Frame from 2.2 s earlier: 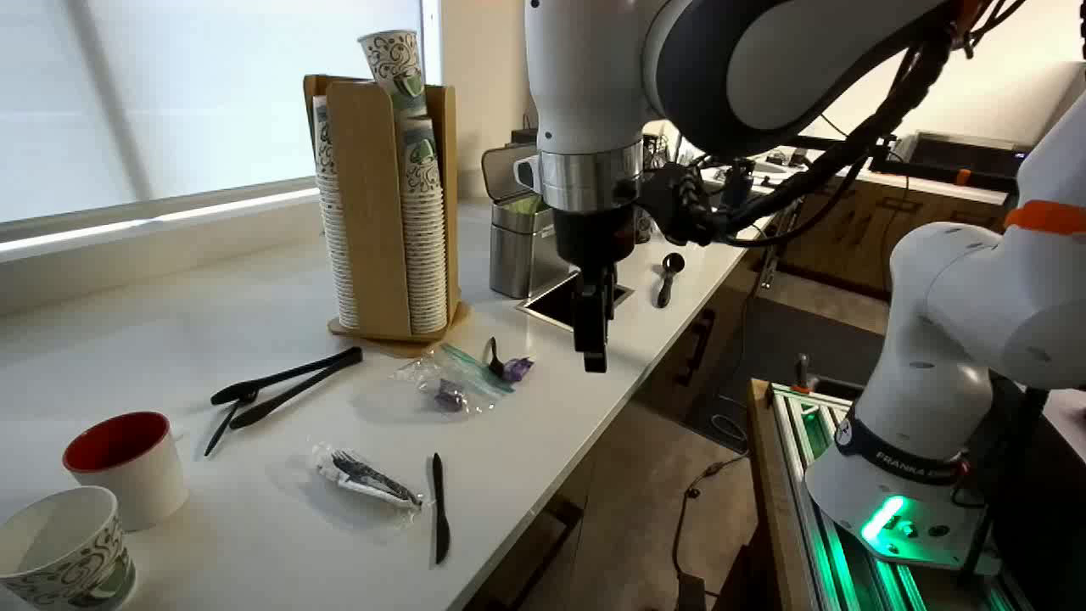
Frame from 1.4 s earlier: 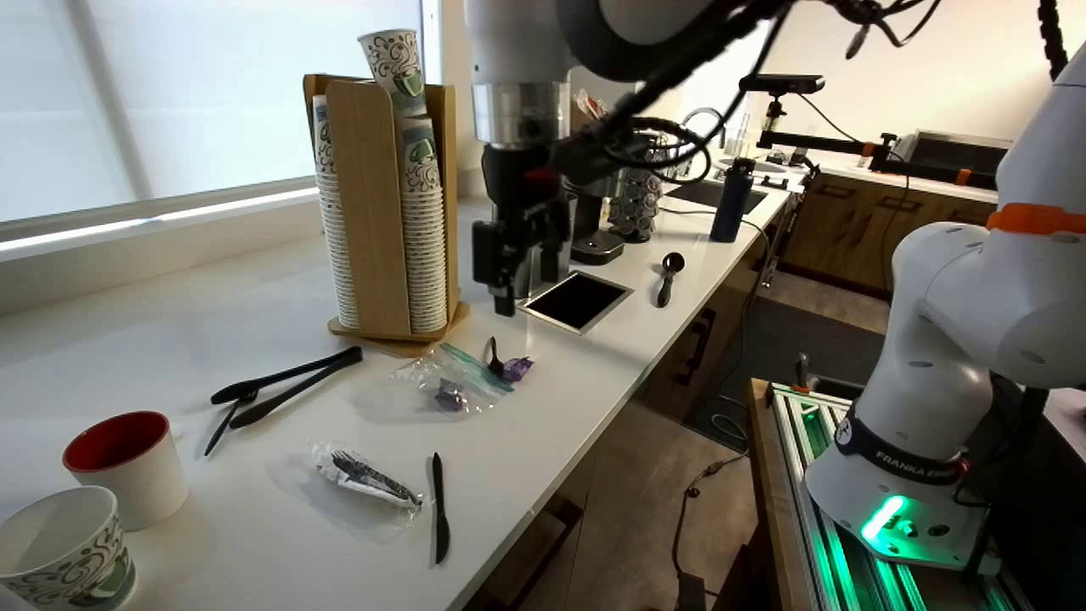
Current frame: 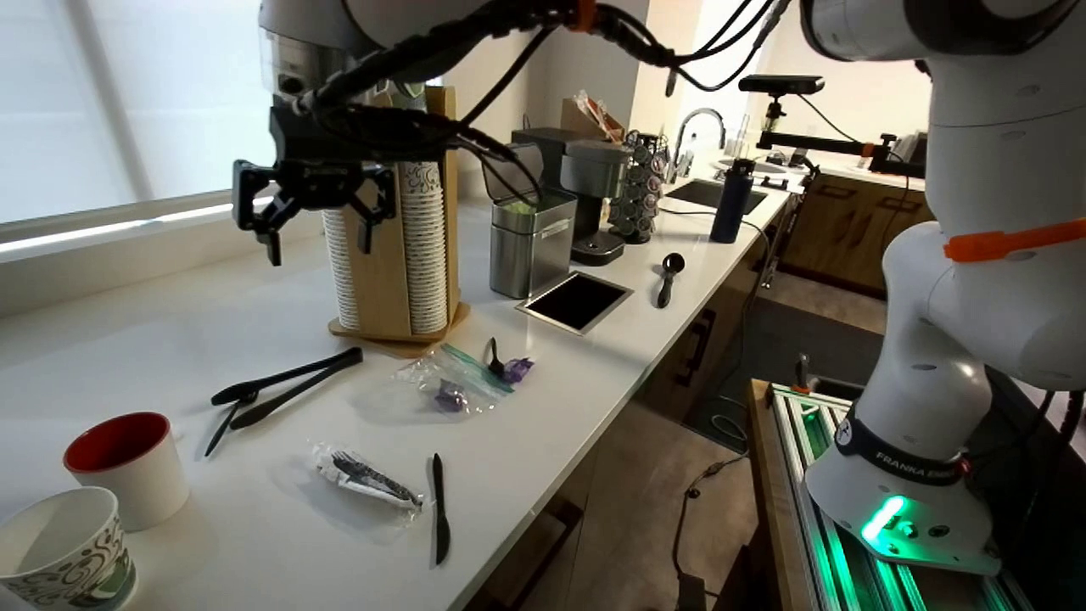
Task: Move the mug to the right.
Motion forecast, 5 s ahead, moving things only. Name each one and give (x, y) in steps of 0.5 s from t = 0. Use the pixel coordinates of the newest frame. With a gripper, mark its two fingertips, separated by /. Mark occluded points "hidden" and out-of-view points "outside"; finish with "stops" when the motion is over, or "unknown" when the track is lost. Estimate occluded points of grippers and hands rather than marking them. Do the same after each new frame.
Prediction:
gripper: (361, 249)/(280, 259) (315, 288)/(230, 301) (312, 288)/(227, 300) (279, 341)/(190, 357) (268, 346)/(179, 360) (220, 388)/(124, 398) (222, 392)/(127, 404) (224, 410)/(128, 422) (248, 421)/(157, 435) (244, 424)/(164, 436) (229, 426)/(176, 433)

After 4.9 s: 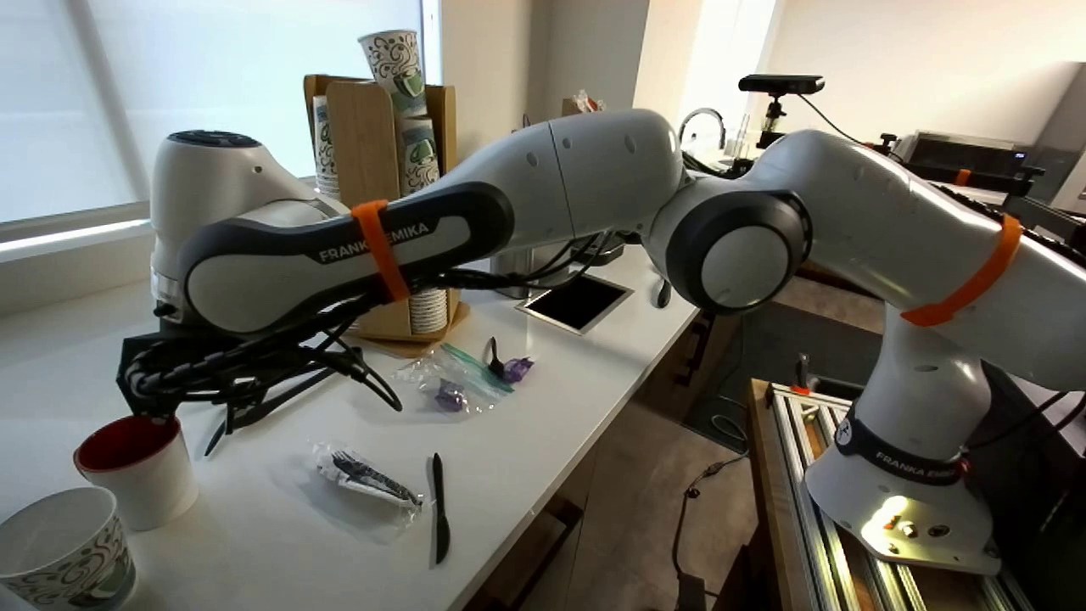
white mug with red interior: (137, 472) (157, 464) (168, 461) (172, 445) (154, 436) (161, 407) (223, 390) (287, 376) (320, 377) (340, 385) (360, 386)
gripper: (229, 426)/(176, 433) (209, 426)/(194, 428) (216, 424)/(207, 425) (218, 410)/(210, 412) (203, 409)/(195, 410) (211, 386)/(204, 386) (263, 375)/(255, 374) (346, 350)/(340, 350) (365, 356)/(359, 356) (378, 364)/(372, 364) (401, 367)/(395, 367)

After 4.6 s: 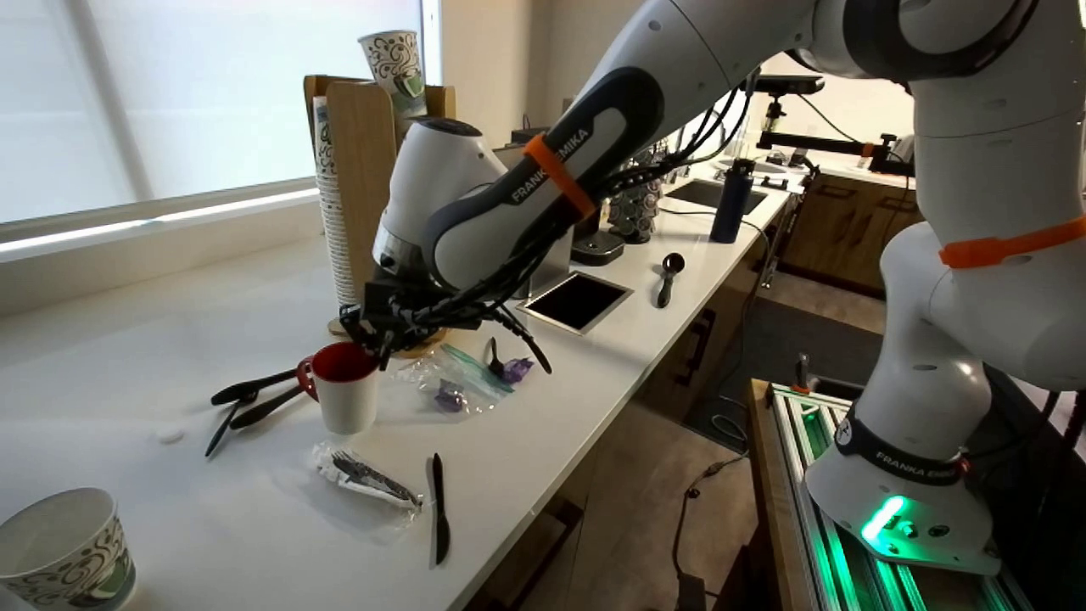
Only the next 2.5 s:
white mug with red interior: (344, 387) (364, 386) (383, 385) (401, 384) stops
gripper: (380, 366)/(374, 366) (405, 366)/(400, 366) (423, 364)/(418, 364) (433, 363)/(428, 363) (442, 355)/(418, 354) (456, 342)/(401, 338)

